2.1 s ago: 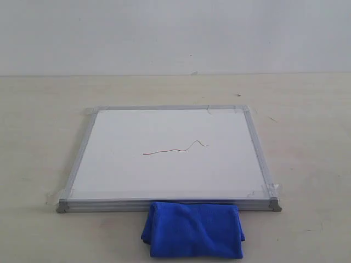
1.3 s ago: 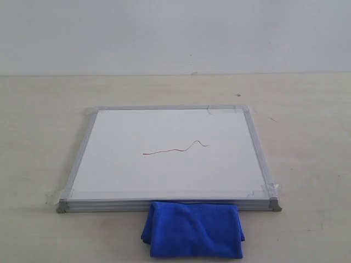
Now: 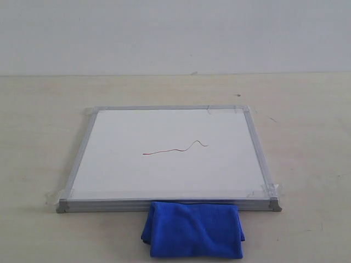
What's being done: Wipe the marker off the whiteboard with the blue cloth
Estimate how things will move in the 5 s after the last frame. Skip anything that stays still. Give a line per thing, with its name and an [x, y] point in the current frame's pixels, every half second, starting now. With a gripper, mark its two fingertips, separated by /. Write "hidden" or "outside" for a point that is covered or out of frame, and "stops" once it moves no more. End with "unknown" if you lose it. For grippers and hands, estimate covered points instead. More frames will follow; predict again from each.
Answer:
blue cloth: [194, 230] [194, 230] [194, 230] [194, 230] [194, 230] [194, 230] [194, 229] [193, 227] [187, 208] [174, 164] [219, 110]
robot's right gripper: outside outside [257, 132]/[260, 127] [191, 238]/[192, 190] [192, 249]/[191, 204] [192, 246]/[191, 202] [194, 251]/[194, 209] [194, 254]/[196, 213] [193, 236]/[194, 225] [176, 189]/[180, 179] [222, 122]/[230, 118]

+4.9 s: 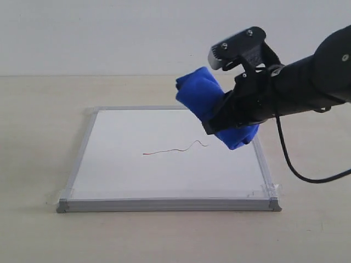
blue cloth: [217, 108] [225, 117] [223, 112] [209, 123] [199, 131] [203, 128] [207, 126] [201, 130] [200, 133] [212, 131] [197, 134]
robot's right gripper: [214, 113]/[221, 109] [219, 120]/[227, 117] [217, 116]/[224, 113] [199, 121]/[205, 117] [183, 143]/[189, 139] [206, 131]/[211, 126] [175, 148]/[179, 143] [170, 154]/[174, 148] [204, 143]/[209, 138] [188, 150]/[193, 145] [158, 166]/[162, 161]

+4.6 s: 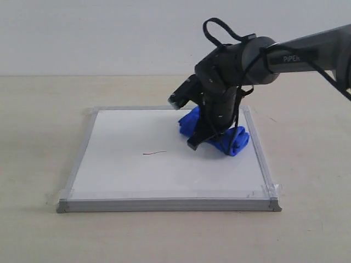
blue cloth: [214, 131] [192, 135] [171, 138] [149, 142] [136, 145] [164, 138] [245, 130] [285, 141] [284, 146] stops
robot's right gripper: [210, 142]/[214, 137] [144, 174]/[147, 168] [154, 155]/[159, 150] [147, 152]/[152, 148] [164, 137]/[170, 133] [135, 152]/[140, 147] [234, 117]/[241, 114] [275, 146]/[283, 146] [258, 147]/[289, 147] [278, 133]/[279, 132] [276, 142]/[276, 142]

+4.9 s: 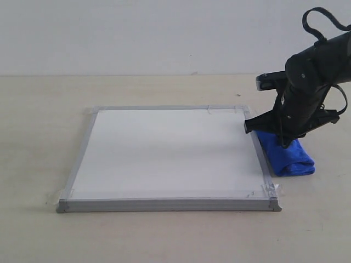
robot's right gripper: [277, 142]/[277, 142] [284, 107]/[284, 107] [345, 150]/[345, 150] outside outside outside outside outside outside outside outside

